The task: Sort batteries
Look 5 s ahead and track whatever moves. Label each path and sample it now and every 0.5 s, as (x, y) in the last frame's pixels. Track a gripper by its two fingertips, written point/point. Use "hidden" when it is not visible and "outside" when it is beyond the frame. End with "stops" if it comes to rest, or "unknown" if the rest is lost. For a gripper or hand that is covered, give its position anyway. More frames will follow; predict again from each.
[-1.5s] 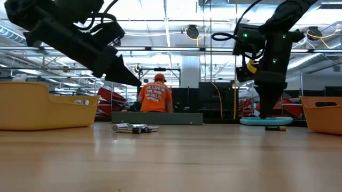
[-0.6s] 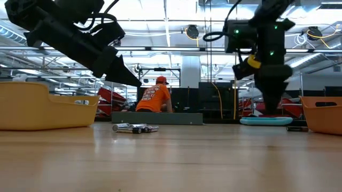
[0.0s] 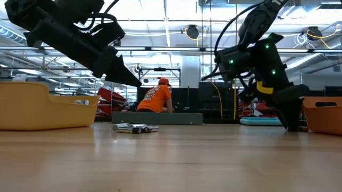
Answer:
black and copper battery: (298, 129) (306, 104) (315, 80) (322, 60) hidden hidden hidden hidden hidden hidden hidden
orange plastic bin: (324, 115) (326, 114) (327, 114) (328, 114) (325, 113) (314, 110) (312, 110) stops
robot's left gripper: (138, 83)/(142, 84) (136, 85)/(140, 88) (136, 87)/(139, 89) (133, 89)/(136, 91) (134, 87)/(137, 89) (135, 85)/(138, 87) (132, 91)/(126, 90) (123, 104)/(127, 98) (119, 124)/(126, 125) (110, 135)/(112, 139) (108, 104)/(108, 105)
robot's right gripper: (297, 134)/(291, 131) (300, 138)/(300, 138) (256, 116)/(256, 116) (330, 64)/(330, 65) outside (287, 127)/(287, 125) (247, 56)/(248, 56) (212, 82)/(215, 81) (204, 89)/(207, 87) (206, 96)/(208, 94) (208, 98)/(210, 96)

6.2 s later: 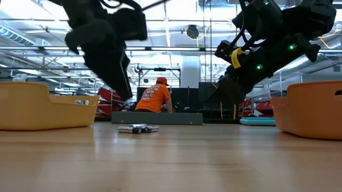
silver and black battery: (129, 130) (121, 119) (113, 108) (105, 97) hidden hidden hidden hidden hidden hidden hidden
silver battery: (136, 128) (136, 128) (136, 128) (136, 128) (136, 128) (136, 128) (135, 128) (134, 128) (125, 122) hidden hidden
silver and black battery: (145, 129) (145, 129) (145, 129) (145, 129) (145, 129) (145, 129) (147, 129) (152, 129) (156, 130) stops
silver and black battery: (151, 129) (151, 129) (151, 129) (151, 129) (151, 129) (151, 129) (155, 129) (163, 130) (172, 130) (185, 130) (200, 131)
robot's left gripper: (132, 97)/(130, 98) (127, 124)/(123, 128) (125, 136)/(122, 140) (109, 102)/(109, 102) (65, 84)/(66, 87) (112, 88)/(118, 87) (128, 121)/(134, 121) (131, 131)/(138, 132) (127, 138)/(127, 139) (76, 85)/(76, 85) (94, 83)/(100, 83)

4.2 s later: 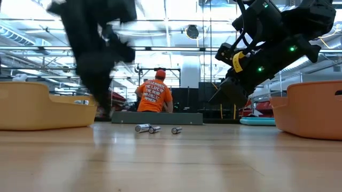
silver and black battery: (177, 130) (190, 131) (206, 132) (227, 132) (249, 133) (271, 134) (278, 134) (274, 134) (273, 134) (270, 133) (268, 133)
robot's left gripper: (109, 116)/(110, 116) (66, 92)/(68, 94) (123, 90)/(131, 86) (154, 104)/(161, 105) (160, 102)/(163, 105) (142, 91)/(145, 93) (135, 85)/(136, 86) (133, 85)/(134, 86) (130, 86)/(130, 88) (126, 87)/(126, 89) (125, 87)/(125, 90)
robot's right gripper: (210, 103)/(212, 101) (210, 104)/(212, 102) (210, 104)/(212, 102) (212, 109)/(211, 107) (244, 108)/(230, 106) (282, 127)/(262, 126) (293, 133)/(271, 133) (293, 117)/(272, 117) (275, 120)/(256, 120) (278, 137)/(259, 135) (264, 142)/(262, 142)

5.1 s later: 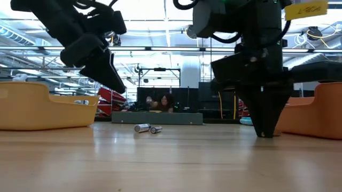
thick silver battery: (143, 128) (143, 128) (143, 128) (143, 128) (143, 128) (143, 128) (143, 128) (143, 128) (143, 128) (136, 127) (100, 116)
silver and black battery: (268, 133) (184, 93) (177, 58) (167, 52) (131, 59) (68, 80) hidden hidden hidden hidden hidden
robot's left gripper: (125, 89)/(125, 92) (140, 94)/(142, 96) (170, 64)/(174, 55) (179, 58)/(180, 57) (138, 56)/(139, 55) (66, 84)/(70, 84) (109, 82)/(113, 77) (123, 99)/(127, 94) (140, 113)/(146, 111) (141, 132)/(146, 135) (110, 107)/(110, 108)
robot's right gripper: (259, 142)/(258, 141) (176, 85)/(176, 85) (173, 42)/(173, 42) (171, 36)/(172, 37) (159, 42)/(163, 50) (159, 62)/(162, 67) (168, 64)/(172, 71) (175, 64)/(179, 71) (175, 65)/(179, 72) (174, 67)/(178, 72) (164, 67)/(168, 69)

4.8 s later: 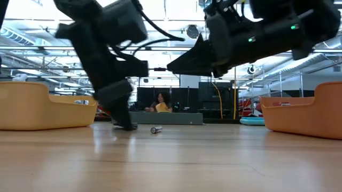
thick silver battery: (125, 126) (64, 100) hidden hidden hidden hidden hidden hidden hidden hidden hidden
silver and black battery: (156, 130) (156, 130) (156, 130) (156, 130) (140, 108) (121, 81) hidden hidden hidden hidden hidden
robot's left gripper: (124, 133)/(125, 134) (64, 87)/(65, 87) (83, 84)/(90, 84) (146, 117)/(155, 117) (150, 145)/(152, 148) (134, 88)/(134, 88) (69, 93)/(70, 93) (78, 77)/(82, 73) (93, 55)/(94, 52) (91, 45)/(92, 44) (86, 47)/(87, 46)
robot's right gripper: (169, 67)/(173, 70) (160, 63)/(163, 66) (165, 67)/(169, 72) (180, 71)/(186, 75) (186, 68)/(191, 71) (185, 69)/(190, 71) (166, 50)/(167, 56) (178, 19)/(178, 27) (228, 20)/(226, 28) (244, 25)/(244, 31) (267, 9)/(266, 12)

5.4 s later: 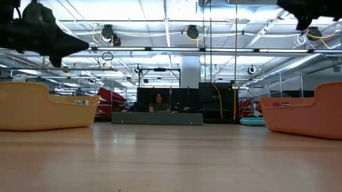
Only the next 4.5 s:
robot's left gripper: (88, 46)/(88, 45) (81, 40)/(80, 38) stops
robot's right gripper: (277, 1)/(276, 4) (273, 10)/(271, 12) (263, 35)/(263, 37) (262, 40)/(262, 42) stops

